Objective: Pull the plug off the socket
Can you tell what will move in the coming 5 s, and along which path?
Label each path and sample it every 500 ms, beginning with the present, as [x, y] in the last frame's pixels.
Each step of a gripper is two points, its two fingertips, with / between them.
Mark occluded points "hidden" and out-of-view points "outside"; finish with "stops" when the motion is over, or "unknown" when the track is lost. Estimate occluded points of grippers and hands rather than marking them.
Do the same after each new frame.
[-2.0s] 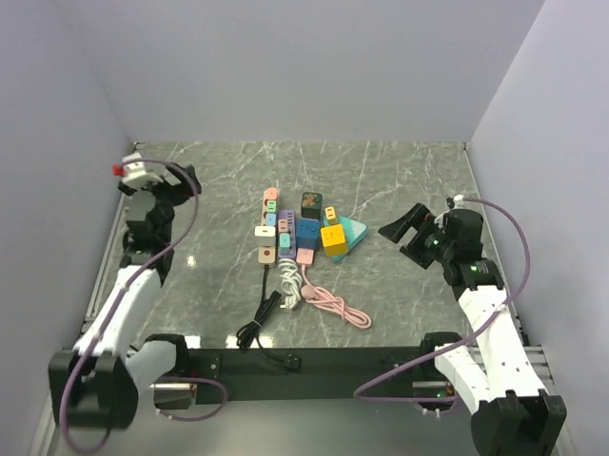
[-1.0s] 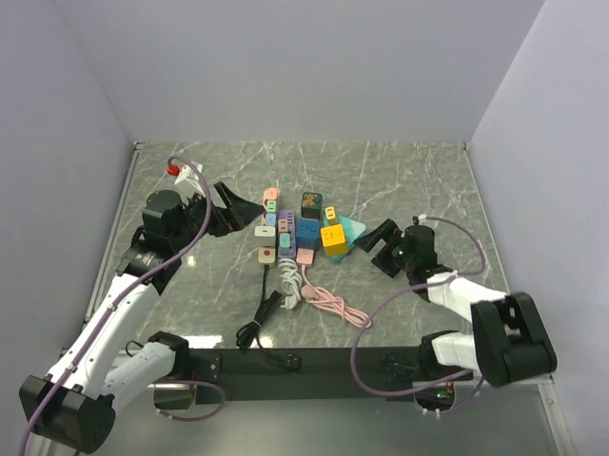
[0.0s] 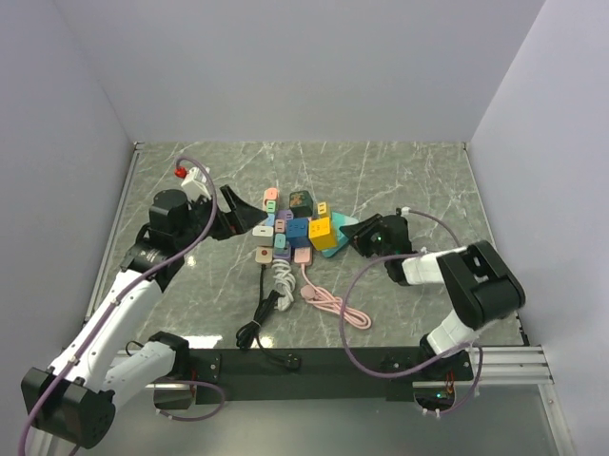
teal triangular socket: [336, 233] [367, 240] [368, 241] [367, 243] [367, 244] [370, 240] [372, 231] [380, 225] [407, 233] [396, 230] [383, 231]
large yellow cube plug: [322, 233] [347, 242] [349, 247] [347, 249] [349, 251] [351, 248] [351, 239] [336, 220] [280, 207] [167, 238] [153, 250]
small yellow plug: [323, 210] [355, 218] [352, 220] [345, 220] [346, 220] [348, 217] [350, 210] [362, 205] [395, 214] [378, 210] [361, 214]
robot's left gripper: [245, 220]/[266, 214] [286, 237]/[309, 234] [326, 247]/[351, 246] [337, 243]/[363, 243] [342, 245]/[363, 244] [350, 243]/[370, 239] [345, 235]/[361, 227] [337, 223]/[353, 215] [286, 192]/[301, 182] [150, 245]/[162, 225] [141, 259]/[151, 239]
robot's right gripper: [342, 230]/[346, 236] [371, 236]/[377, 242] [371, 239]/[378, 244] [365, 236]/[372, 240] [367, 234]/[376, 239] [367, 227]/[375, 232] [368, 219]/[377, 223] [367, 207]/[376, 211] [412, 222]/[422, 227] [394, 217]/[404, 222] [378, 219]/[387, 223]

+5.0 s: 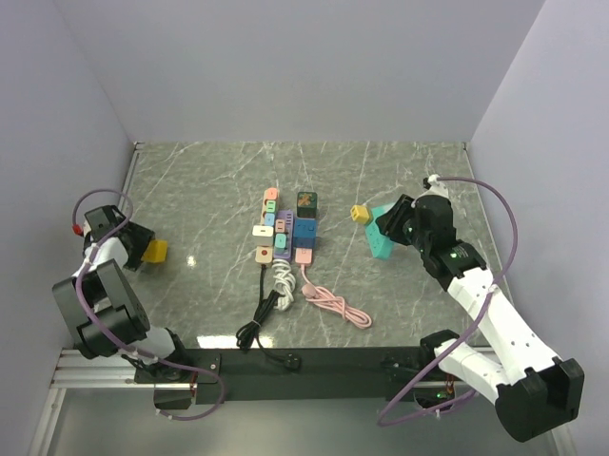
teal triangular socket: [383, 231] [377, 229] [375, 227] [363, 233] [361, 233] [361, 228] [358, 228] [347, 231] [411, 234] [431, 240] [446, 244]
large yellow cube plug: [152, 251] [149, 255] [141, 270] hidden [139, 271] [139, 271] hidden [139, 271] stops
small yellow plug: [360, 214] [354, 213] [350, 213] [337, 221] [335, 221] [337, 216] [337, 217] [312, 220] [221, 190] [165, 210] [168, 230]
robot's left gripper: [141, 259]/[151, 239] [134, 262]/[146, 232] [155, 245]/[169, 216] [272, 215]/[291, 196] [322, 220]/[343, 201] [333, 224]/[351, 208] [341, 217]/[347, 211] [316, 220]/[321, 213] [223, 188]/[228, 181] [144, 226]/[147, 218] [142, 244]/[152, 221]
robot's right gripper: [378, 219]/[387, 223] [373, 218]/[382, 222] [371, 216]/[380, 219] [357, 222]/[365, 224] [354, 224]/[362, 226] [355, 217]/[364, 219] [354, 217]/[363, 219] [340, 220]/[349, 224] [413, 221]/[422, 227] [435, 232]/[443, 239] [454, 236]/[462, 243]

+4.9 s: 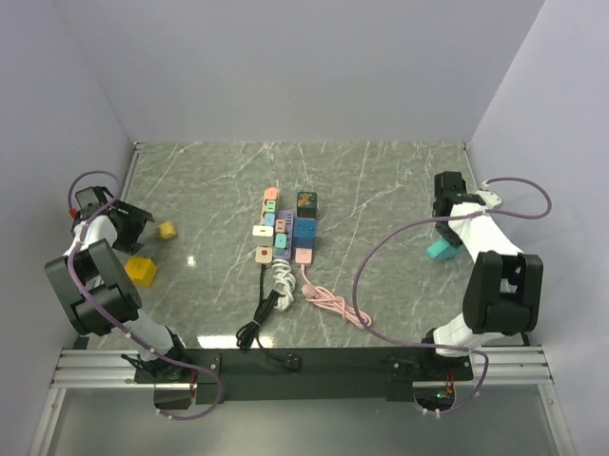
teal triangular socket: [445, 246] [451, 234] [459, 241] [456, 238] [458, 234] stops
blue cube plug: [304, 232] [304, 232] [304, 232] [304, 232] [304, 232] [304, 232] [304, 232] [304, 232] [306, 233] [315, 236] [332, 235]
dark green cube plug: [306, 204] [306, 204] [306, 204] [306, 204] [306, 204] [306, 204] [306, 204] hidden hidden hidden [343, 202]
pink power strip: [304, 235] [304, 235] [304, 235] [304, 235] [304, 235] [304, 235] [304, 235] [304, 235] [306, 235] [319, 239] [342, 239]
robot's left gripper: [142, 244]/[152, 221] [150, 233]/[163, 205] [179, 222]/[195, 197] [189, 226]/[206, 202] [202, 227]/[220, 204] [211, 227]/[231, 206] [247, 207]/[274, 195] [292, 227]/[323, 226] [295, 235]/[321, 236] [313, 242]/[332, 242] [330, 237]/[346, 235]
robot's right gripper: [453, 237]/[461, 245] [459, 225]/[466, 232] [449, 236]/[465, 246] [439, 225]/[458, 237] [355, 219]/[380, 226] [300, 221]/[326, 222] [320, 210]/[347, 217] [370, 222]/[393, 238] [367, 222]/[390, 238] [358, 224]/[379, 238] [347, 222]/[365, 235]

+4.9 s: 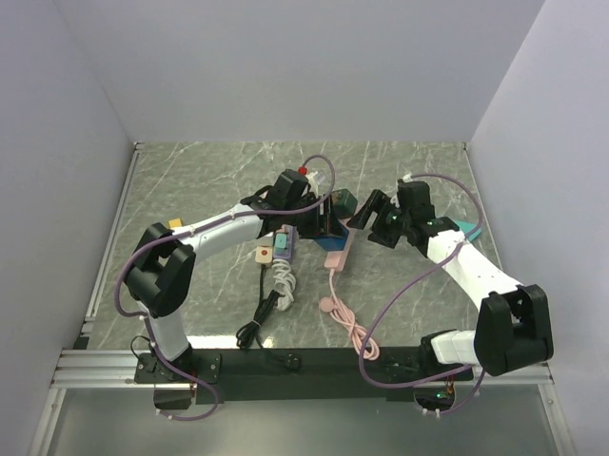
blue cube plug: [332, 235] [333, 234] [321, 223] [251, 193] [176, 207] [153, 234] [145, 247] [142, 245] hidden [141, 247] [141, 247]
dark green cube plug: [343, 202] [343, 200] [350, 204] [361, 211] [363, 211] [357, 212] [352, 214] [348, 213] [335, 215] [320, 221] [318, 216]
pink power strip: [342, 239] [344, 237] [354, 239] [367, 245] [370, 247] [366, 249] [360, 251] [358, 249] [349, 250] [338, 255] [334, 250]
robot's left gripper: [328, 237]/[344, 235] [333, 234]/[348, 231] [329, 236]/[344, 232] [278, 183]/[291, 177] [160, 216]/[171, 199] [143, 246]/[155, 229] [136, 255]/[150, 235] [129, 236]/[146, 210] [197, 204]/[220, 184] [296, 206]/[319, 197] [307, 216]/[331, 207]
robot's right gripper: [349, 223]/[368, 236] [343, 222]/[355, 231] [344, 225]/[350, 229] [370, 240]/[377, 244] [366, 232]/[373, 236] [362, 235]/[369, 238] [356, 237]/[363, 240] [352, 236]/[359, 239] [345, 236]/[352, 238] [327, 243]/[334, 244] [325, 236]/[332, 237]

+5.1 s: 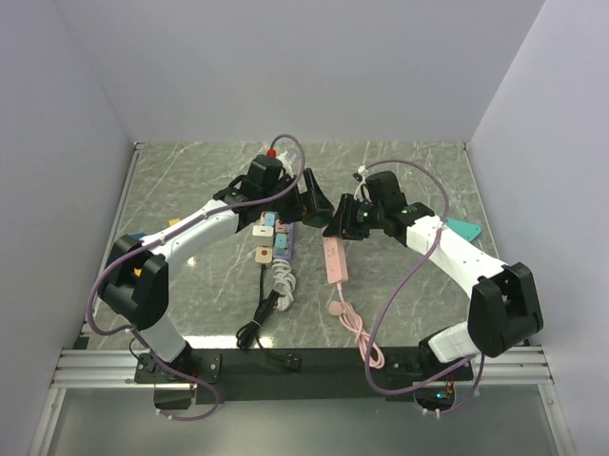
dark green cube plug: [318, 214] [314, 211] [282, 200] [218, 173] [168, 190] [151, 197] [168, 212] [168, 213] [168, 213] hidden hidden
pink power strip: [333, 248] [330, 245] [339, 242] [379, 240] [420, 214] [435, 215] stops
purple power strip: [284, 235] [284, 235] [284, 235] [284, 235] [284, 235] [284, 235] [284, 235] [284, 235] [285, 235] [290, 237] [298, 243]
small teal plug: [280, 241] [280, 241] [280, 241] [280, 241] [280, 241] [280, 241] [280, 241] hidden hidden [288, 246] [299, 251]
small pink plug: [280, 226] [280, 226] [280, 226] [280, 226] [280, 226] [280, 226] [280, 226] [280, 226] [281, 227] [285, 229] [294, 237]
robot's left gripper: [309, 217]/[333, 208] [314, 215]/[330, 208] [295, 210]/[308, 200] [214, 177]/[226, 164] [163, 198]/[175, 184] [146, 206]/[160, 190] [142, 204]/[160, 179] [179, 208]/[199, 186] [185, 219]/[205, 197] [207, 218]/[228, 200] [253, 224]/[279, 211]
robot's right gripper: [324, 234]/[331, 235] [325, 232]/[333, 234] [320, 227]/[328, 229] [377, 231]/[386, 234] [425, 208]/[433, 212] [433, 198]/[449, 207] [382, 187]/[403, 195] [291, 251]/[310, 250] [276, 276]/[293, 274] [295, 273]/[299, 272] [306, 285]/[327, 282]

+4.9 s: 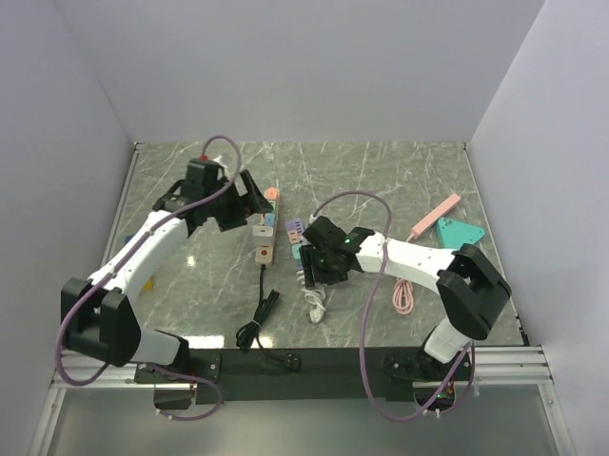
purple power strip: [298, 243] [302, 244] [303, 244] [305, 244] [315, 243] [314, 244] [312, 245] [316, 243] [321, 241] [326, 243] [327, 245]
small teal plug: [298, 251] [303, 252] [304, 252] hidden [308, 252] [306, 254] [304, 256] [313, 210] hidden [176, 237] [172, 248]
small pink plug: [293, 237] [299, 237] hidden hidden hidden [302, 239] [301, 239] [303, 237] [309, 235] [312, 237] [313, 240]
robot's left gripper: [247, 221]/[272, 208] [283, 237]/[312, 228] [295, 245]/[321, 240] [301, 262]/[311, 260] [307, 260]/[315, 259] [304, 264]/[311, 262] [302, 264]/[309, 262] [311, 221]/[318, 219] [185, 193]/[191, 187] [173, 247]/[180, 241] [165, 246]/[187, 225]
robot's right gripper: [307, 286]/[326, 283] [324, 246]/[347, 248] [336, 245]/[359, 249] [338, 250]/[360, 254] [322, 251]/[342, 255] [315, 253]/[330, 256] [314, 253]/[320, 255] [317, 250]/[324, 253] [322, 248]/[329, 251] [326, 250]/[334, 253] [327, 253]/[335, 255]

